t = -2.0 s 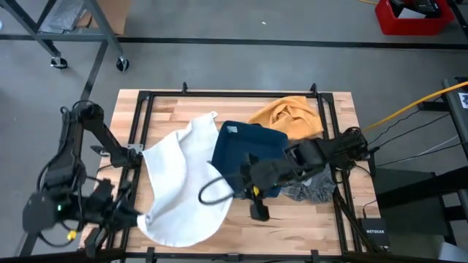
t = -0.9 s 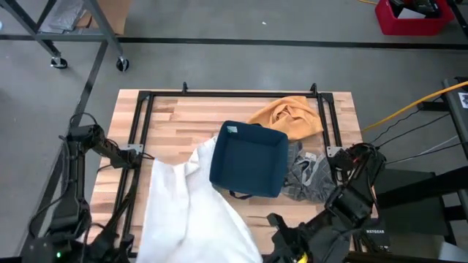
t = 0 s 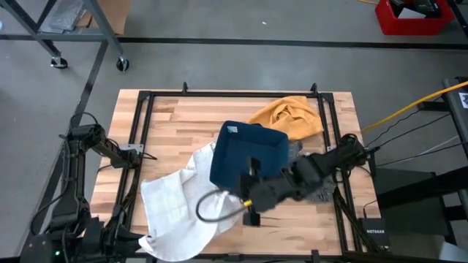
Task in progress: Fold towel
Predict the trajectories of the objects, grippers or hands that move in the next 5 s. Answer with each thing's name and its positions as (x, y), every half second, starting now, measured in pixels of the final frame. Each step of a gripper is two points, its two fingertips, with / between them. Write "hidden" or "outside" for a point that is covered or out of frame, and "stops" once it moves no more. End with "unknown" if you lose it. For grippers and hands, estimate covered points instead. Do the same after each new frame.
white checked towel: (189, 206) (192, 201) (195, 197) (194, 196) (193, 197) (193, 197) (193, 197) (194, 196) stops
dark blue fabric bin: (249, 159) (249, 159) (249, 159) (249, 159) (249, 159) (249, 159) (249, 159) (250, 145) (250, 123) (250, 115) (250, 115)
orange cloth: (289, 118) (289, 118) (289, 118) (289, 118) (289, 118) (289, 118) (289, 118) (292, 114) (297, 108) stops
robot's left gripper: (143, 242)/(143, 242) (161, 226)/(161, 226) (168, 198)/(168, 198) (156, 163)/(156, 163) (150, 176)/(150, 176) (143, 199)/(143, 199) (140, 210)/(140, 210) (143, 209)/(143, 209) (153, 204)/(153, 204) (156, 203)/(156, 203) (164, 206)/(164, 206)
robot's right gripper: (229, 192)/(229, 192) (224, 175)/(224, 175) (228, 169)/(228, 169) (228, 176)/(228, 176) (220, 182)/(220, 182) (227, 195)/(227, 195) (232, 201)/(232, 201) (242, 183)/(242, 183) (237, 152)/(237, 152) (233, 161)/(233, 161) (220, 158)/(220, 158)

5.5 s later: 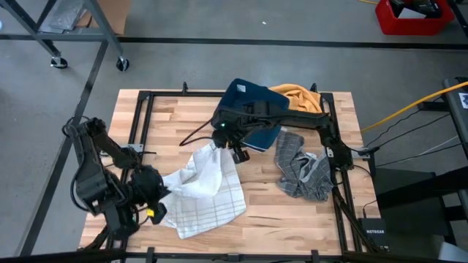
white checked towel: (198, 194) (193, 187) (187, 179) (189, 184) (189, 184) (181, 171) (174, 151) (177, 133) (183, 95) (187, 86) (189, 85)
robot's left gripper: (171, 190)/(171, 190) (164, 165)/(164, 165) (154, 126)/(154, 126) (151, 153)/(151, 153) (162, 179)/(162, 179) (141, 107)/(141, 107) (128, 90)/(128, 90) (121, 78)/(121, 78) (98, 31)/(98, 31) (96, 21)/(96, 21) (108, 33)/(108, 33)
robot's right gripper: (223, 146)/(223, 146) (227, 148)/(227, 148) (227, 151)/(227, 151) (227, 152)/(227, 152) (225, 153)/(225, 153) (224, 154)/(224, 154) (233, 138)/(233, 138) (236, 94)/(236, 94) (260, 41)/(260, 41) (264, 26)/(264, 26) (265, 43)/(265, 43)

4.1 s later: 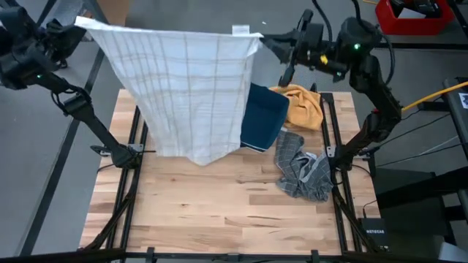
white checked towel: (184, 86) (187, 86) (189, 86) (190, 91) (195, 109) (189, 129) (188, 143) (207, 145) (222, 150) (217, 146) (204, 137)
robot's left gripper: (97, 27)/(97, 27) (99, 25)/(99, 25) (109, 36)/(109, 36) (94, 21)/(94, 21) (116, 53)/(116, 53) (99, 106)/(99, 106) (101, 151)/(101, 151) (141, 164)/(141, 164) (220, 185)/(220, 185) (191, 106)/(191, 106) (146, 89)/(146, 89)
robot's right gripper: (260, 35)/(260, 35) (265, 30)/(265, 30) (265, 44)/(265, 44) (263, 60)/(263, 60) (260, 80)/(260, 80) (260, 91)/(260, 91) (258, 90)/(258, 90) (257, 90)/(257, 90) (258, 93)/(258, 93) (259, 99)/(259, 99) (253, 87)/(253, 87)

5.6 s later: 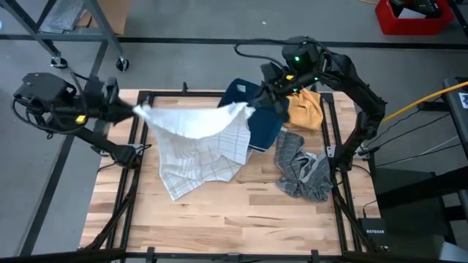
white checked towel: (200, 144) (203, 164) (191, 115) (192, 96) (187, 96) (189, 93) (187, 99) (186, 114) (187, 120) (206, 129) (213, 163)
robot's left gripper: (149, 116)/(149, 116) (154, 141)/(154, 141) (103, 68)/(103, 68) (79, 46)/(79, 46) (74, 42)/(74, 42) (77, 39)/(77, 39) (78, 45)/(78, 45) (96, 73)/(96, 73) (92, 87)/(92, 87) (87, 98)/(87, 98) (92, 147)/(92, 147)
robot's right gripper: (249, 107)/(249, 107) (267, 137)/(267, 137) (288, 61)/(288, 61) (286, 46)/(286, 46) (280, 44)/(280, 44) (285, 29)/(285, 29) (285, 46)/(285, 46) (283, 66)/(283, 66) (289, 72)/(289, 72) (326, 91)/(326, 91) (330, 120)/(330, 120)

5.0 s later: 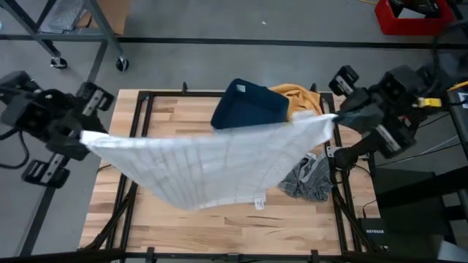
white checked towel: (213, 163) (210, 181) (203, 173) (208, 163) (204, 152) (208, 155) (223, 184) (224, 200) (217, 200) (209, 199) (217, 193)
robot's left gripper: (92, 147)/(92, 147) (85, 170)/(85, 170) (93, 135)/(93, 135) (136, 119)/(136, 119) (134, 81)/(134, 81) (141, 112)/(141, 112) (109, 173)/(109, 173) (81, 187)/(81, 187) (98, 193)/(98, 193) (134, 168)/(134, 168) (156, 138)/(156, 138)
robot's right gripper: (330, 120)/(330, 120) (334, 144)/(334, 144) (319, 133)/(319, 133) (291, 115)/(291, 115) (283, 110)/(283, 110) (288, 123)/(288, 123) (333, 158)/(333, 158) (341, 157)/(341, 157) (306, 157)/(306, 157) (299, 156)/(299, 156) (295, 149)/(295, 149)

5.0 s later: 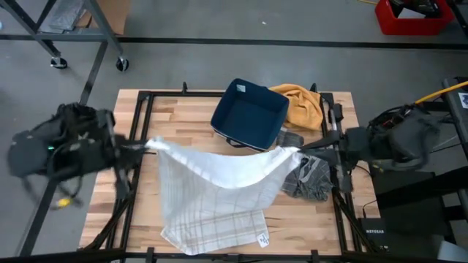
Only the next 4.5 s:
white checked towel: (217, 193) (213, 175) (214, 173) (213, 174) (222, 171) (224, 181) (222, 188) (221, 196) (215, 205) (213, 213)
robot's left gripper: (156, 138)/(156, 138) (155, 102)/(155, 102) (156, 106)/(156, 106) (155, 111)/(155, 111) (160, 117)/(160, 117) (165, 127)/(165, 127) (171, 157)/(171, 157) (163, 189)/(163, 189) (151, 224)/(151, 224) (146, 246)/(146, 246)
robot's right gripper: (295, 149)/(295, 149) (283, 112)/(283, 112) (258, 118)/(258, 118) (249, 122)/(249, 122) (288, 113)/(288, 113) (285, 128)/(285, 128) (280, 151)/(280, 151) (280, 189)/(280, 189) (272, 232)/(272, 232) (266, 254)/(266, 254)

